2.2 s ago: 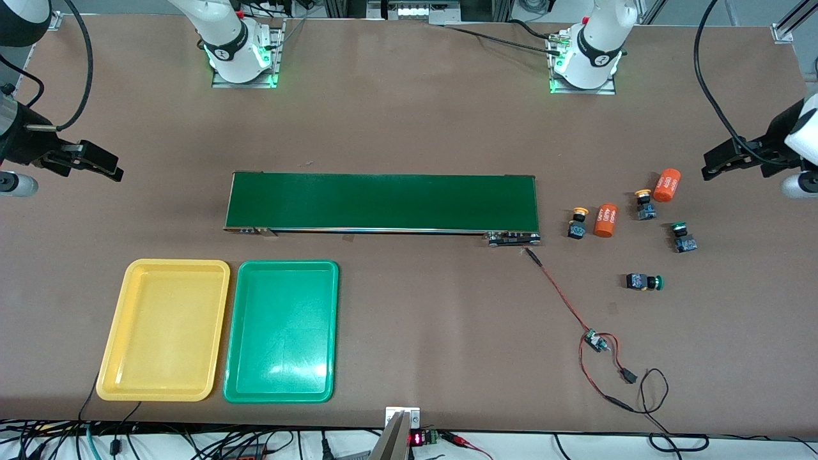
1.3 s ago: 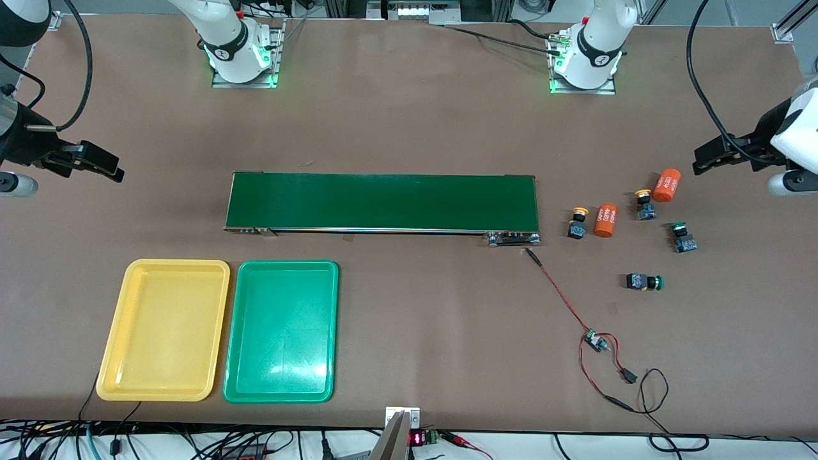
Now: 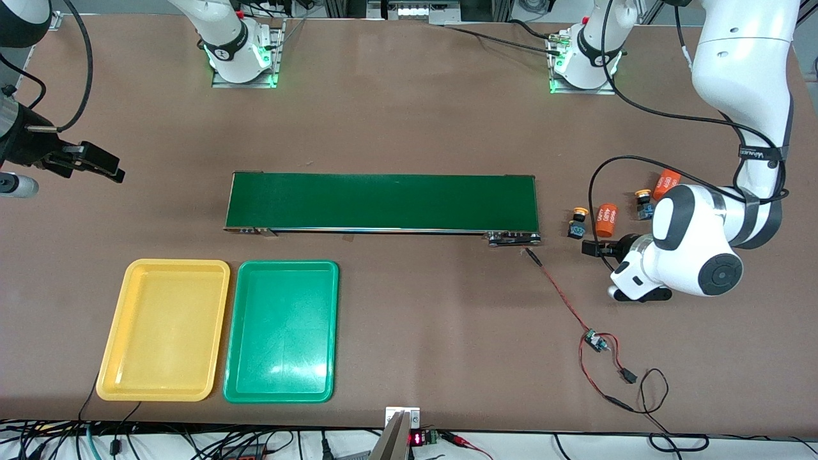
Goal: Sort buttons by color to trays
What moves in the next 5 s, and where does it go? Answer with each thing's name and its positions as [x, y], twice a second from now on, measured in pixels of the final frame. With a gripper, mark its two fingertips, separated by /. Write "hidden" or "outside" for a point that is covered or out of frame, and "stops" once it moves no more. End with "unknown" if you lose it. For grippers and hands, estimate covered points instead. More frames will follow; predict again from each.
yellow-capped push button: [578, 222] [578, 222] [578, 222] [578, 222] [578, 222] [578, 222] [578, 222] [578, 221] [579, 220] [534, 199] [516, 200]
robot's left gripper: [585, 244]/[619, 244] [583, 239]/[616, 239] [581, 233]/[614, 234] [564, 223]/[596, 225] [561, 223]/[592, 227] [555, 221]/[585, 226] [555, 222]/[583, 226] [564, 226]/[578, 227] [570, 223]/[585, 226] [524, 201]/[539, 204] [508, 205]/[523, 206]

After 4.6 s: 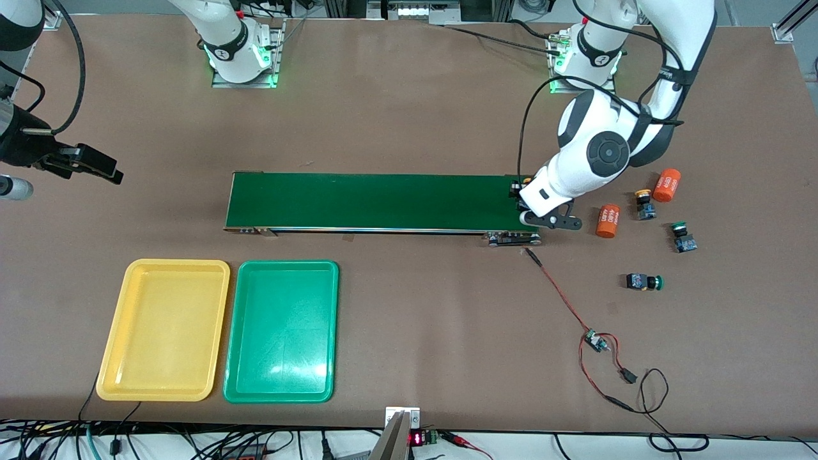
yellow-capped push button: [523, 194] [514, 202] [510, 203] [504, 203] [497, 203] [490, 203] [482, 203] [475, 203] [468, 203] [460, 203] [453, 203]
green-capped push button: [644, 281] [644, 281] [644, 281] [644, 281] [644, 281] [644, 281] [644, 281] [644, 281] [644, 281] [644, 277] [626, 259]
robot's left gripper: [516, 198]/[531, 200] [506, 206]/[520, 208] [499, 208]/[523, 211] [558, 232]/[592, 235] [600, 237]/[631, 255] [621, 251]/[642, 282] [626, 267]/[637, 301] [631, 265]/[638, 299] [632, 263]/[637, 296] [629, 270]/[632, 288] [629, 265]/[632, 280]
robot's right gripper: [73, 175]/[119, 180] [73, 175]/[119, 180] [73, 175]/[119, 180] [73, 175]/[119, 180] [73, 175]/[118, 180] [73, 174]/[119, 180] [73, 174]/[119, 179] [77, 174]/[123, 179] [81, 174]/[126, 178] [85, 173]/[131, 177] [93, 172]/[139, 175]

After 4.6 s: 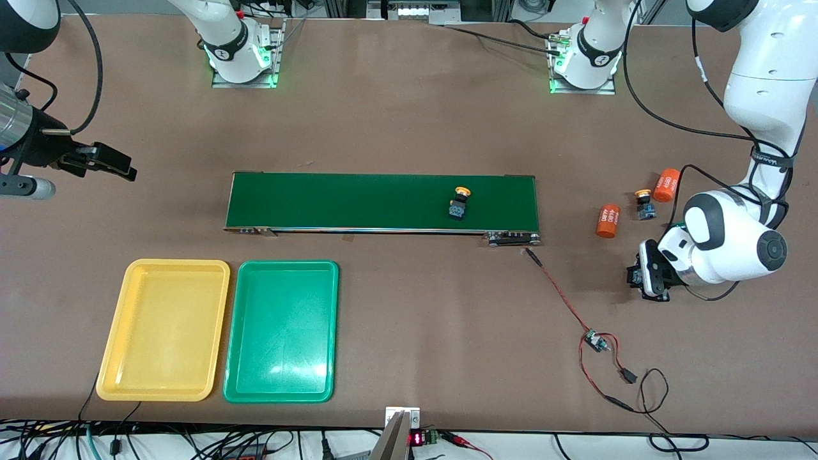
yellow-capped push button: [459, 203] [452, 203] [444, 202] [437, 202] [429, 202] [422, 202] [415, 202] [408, 202] [400, 202] [393, 202] [386, 202]
green-capped push button: [644, 276] [621, 254] [598, 231] [574, 209] [547, 199] [527, 195] [516, 197] [510, 199] [507, 199] [504, 199] [498, 199]
robot's left gripper: [629, 271]/[632, 287] [628, 261]/[632, 277] [595, 239]/[604, 253] [559, 220]/[572, 230] [536, 205]/[551, 209] [523, 205]/[539, 208] [510, 205]/[525, 208] [506, 209]/[521, 211] [512, 219]/[545, 226] [569, 220]/[602, 229] [597, 214]/[627, 225]
robot's right gripper: [86, 173]/[132, 177] [95, 172]/[142, 174] [108, 167]/[153, 169] [157, 158]/[199, 160] [185, 146]/[225, 149] [240, 146]/[280, 150] [265, 162]/[302, 168] [294, 181]/[331, 188] [305, 187]/[341, 194] [315, 197]/[351, 202] [310, 202]/[346, 207]

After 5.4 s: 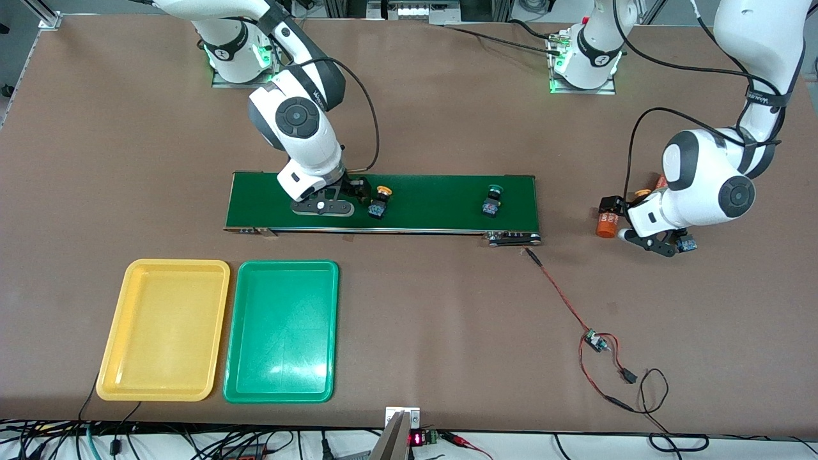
yellow-capped push button: [380, 202] [372, 202] [364, 202] [357, 202] [350, 202] [342, 203] [321, 209] [248, 226] [188, 247] [155, 268] [158, 278]
green-capped push button: [492, 199] [485, 199] [478, 199] [470, 199] [462, 199] [455, 199] [448, 199] [441, 199] [434, 199] [428, 199] [420, 199]
orange cylinder: [606, 220] [606, 220] [604, 220] [584, 215] [564, 211] [540, 205] [518, 198] [512, 200] [508, 201] [506, 201] [499, 201]
robot's left gripper: [601, 211]/[630, 223] [596, 210]/[624, 222] [598, 216]/[614, 222] [601, 219]/[615, 228] [572, 203]/[580, 220] [550, 195]/[552, 213] [529, 193]/[527, 211] [523, 195]/[521, 212] [516, 193]/[517, 213] [559, 191]/[570, 226] [643, 211]/[666, 243]
robot's right gripper: [323, 199]/[359, 201] [326, 199]/[361, 200] [330, 201]/[364, 203] [331, 202]/[365, 204] [328, 206]/[361, 207] [328, 213]/[345, 214] [316, 219]/[334, 221] [259, 242]/[279, 241] [161, 263]/[182, 258] [145, 290]/[165, 283] [131, 300]/[151, 294]

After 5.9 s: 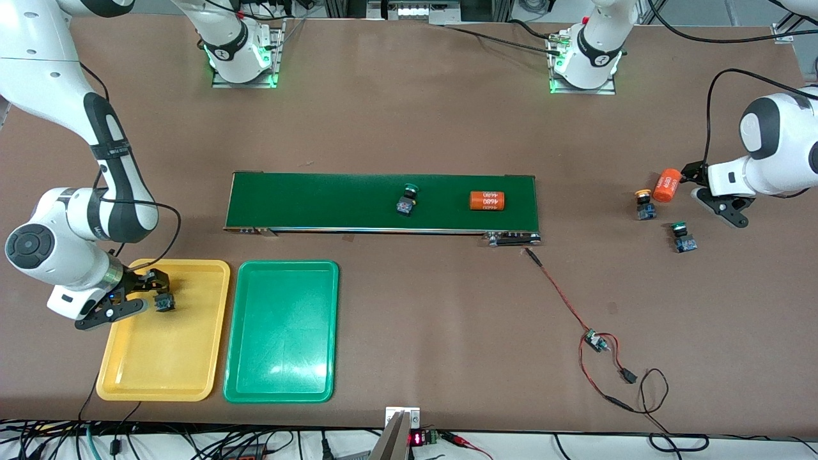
green-capped push button: [406, 199] [399, 199] [392, 199] [384, 199] [377, 199] [369, 199] [362, 199] [355, 199] [348, 199] [342, 199] [335, 199]
orange cylinder: [487, 201] [479, 201] [471, 201] [464, 200] [456, 200] [449, 199] [441, 199] [434, 199] [428, 199] [420, 199] [413, 199]
orange cylinder: [666, 184] [666, 184] [666, 184] [668, 190] [670, 196] [632, 197] [559, 196] [512, 198] [498, 201] [490, 201] [482, 202]
robot's left gripper: [682, 181]/[711, 202] [663, 172]/[688, 191] [656, 168]/[677, 185] [658, 177]/[672, 190] [666, 182]/[677, 195] [637, 186]/[646, 204] [554, 186]/[556, 204] [514, 193]/[514, 210] [500, 195]/[500, 213] [508, 192]/[508, 225] [582, 212]/[595, 246]
robot's right gripper: [127, 302]/[162, 290] [147, 281]/[184, 275] [184, 236]/[221, 238] [228, 208]/[264, 212] [256, 188]/[291, 194] [285, 181]/[319, 189] [291, 186]/[325, 197] [294, 190]/[330, 194] [292, 192]/[329, 194] [299, 197]/[334, 199] [304, 204]/[339, 205]

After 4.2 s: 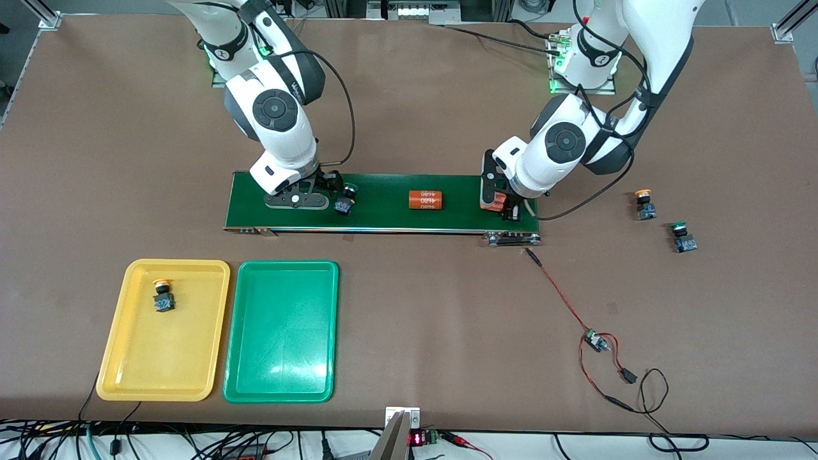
green-capped push button: [346, 199] [339, 199] [332, 199] [326, 200] [319, 205] [312, 209] [294, 240] [275, 272] [275, 300] [289, 313] [297, 319]
orange cylinder: [426, 199] [418, 199] [410, 199] [401, 199] [394, 199] [386, 199] [378, 199] [370, 198] [361, 198] [353, 198] [345, 198]
orange cylinder: [496, 201] [487, 201] [479, 200] [472, 197] [464, 197] [457, 198] [448, 198] [440, 198] [431, 198] [422, 198] [414, 198]
yellow-capped push button: [644, 204] [644, 204] hidden [644, 204] [644, 204] [644, 204] [644, 204] [644, 204] [624, 205] [573, 200] hidden
robot's left gripper: [502, 195]/[501, 214] [518, 194]/[520, 228] [612, 219]/[631, 252] [622, 208]/[653, 222] [637, 208]/[669, 211] [631, 205]/[661, 207] [628, 205]/[657, 206] [637, 206]/[647, 206] [625, 210]/[636, 213] [566, 206]/[577, 211] [532, 199]/[544, 202]
robot's right gripper: [293, 193]/[330, 194] [301, 199]/[336, 201] [306, 205]/[341, 206] [307, 211]/[337, 211] [311, 215]/[325, 216] [304, 220]/[319, 221] [274, 240]/[291, 240] [242, 293]/[260, 290] [266, 329]/[283, 323] [281, 337]/[296, 331] [275, 340]/[306, 328]

